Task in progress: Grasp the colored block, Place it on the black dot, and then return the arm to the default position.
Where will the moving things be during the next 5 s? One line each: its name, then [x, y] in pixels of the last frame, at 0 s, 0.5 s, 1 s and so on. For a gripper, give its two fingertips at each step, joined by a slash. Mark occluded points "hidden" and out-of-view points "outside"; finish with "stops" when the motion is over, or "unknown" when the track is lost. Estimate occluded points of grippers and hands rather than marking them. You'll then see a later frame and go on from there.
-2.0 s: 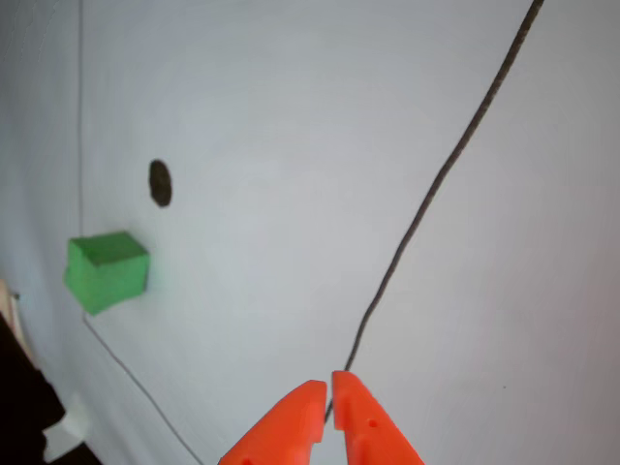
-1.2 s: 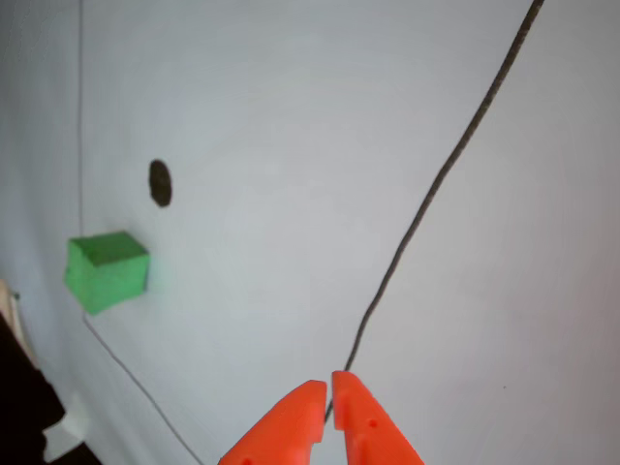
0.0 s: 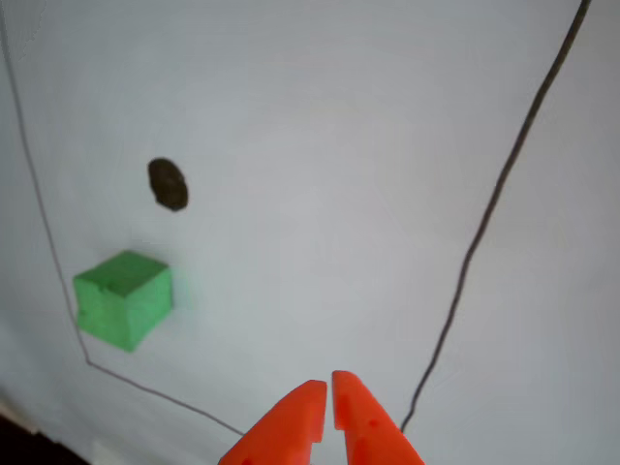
green cube: [123, 299] [171, 301] [238, 306] [319, 289] [349, 296] [292, 302] [246, 331] [213, 366] [238, 393] [285, 410] [285, 411]
orange gripper: [322, 383]/[338, 373] [322, 383]/[338, 373] [322, 383]/[338, 373] [321, 383]/[338, 373] [263, 386]/[338, 373] [40, 399]/[337, 375] [29, 403]/[337, 375] [58, 396]/[338, 375] [143, 382]/[341, 375] [227, 373]/[344, 375] [228, 372]/[344, 374]

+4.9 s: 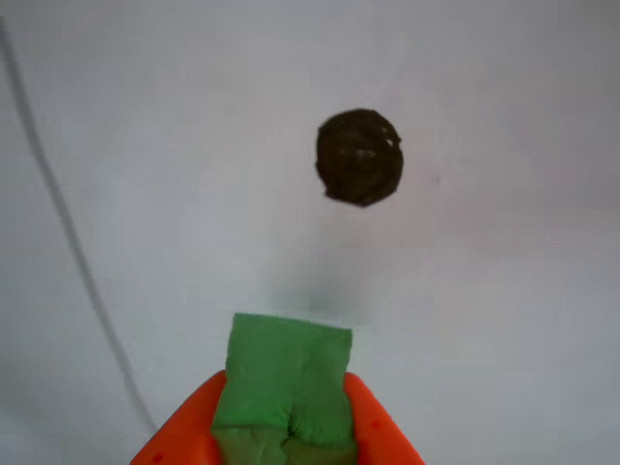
green cube: [285, 411] [286, 411] [286, 412] [286, 412] [286, 412] [286, 411] [286, 411] [233, 417] [226, 327] [349, 146] [368, 144]
orange gripper: [228, 372]/[344, 374] [229, 373]/[344, 375] [229, 374]/[343, 376] [229, 374]/[343, 376] [229, 373]/[343, 375] [229, 373]/[343, 375] [229, 372]/[343, 375] [140, 377]/[338, 374] [0, 431]/[338, 372] [23, 404]/[338, 373] [320, 384]/[337, 375]

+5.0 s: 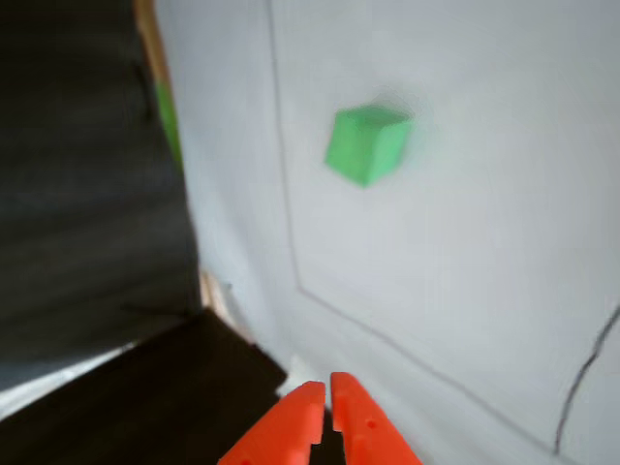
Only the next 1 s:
green cube: [368, 144] [303, 184] [238, 224]

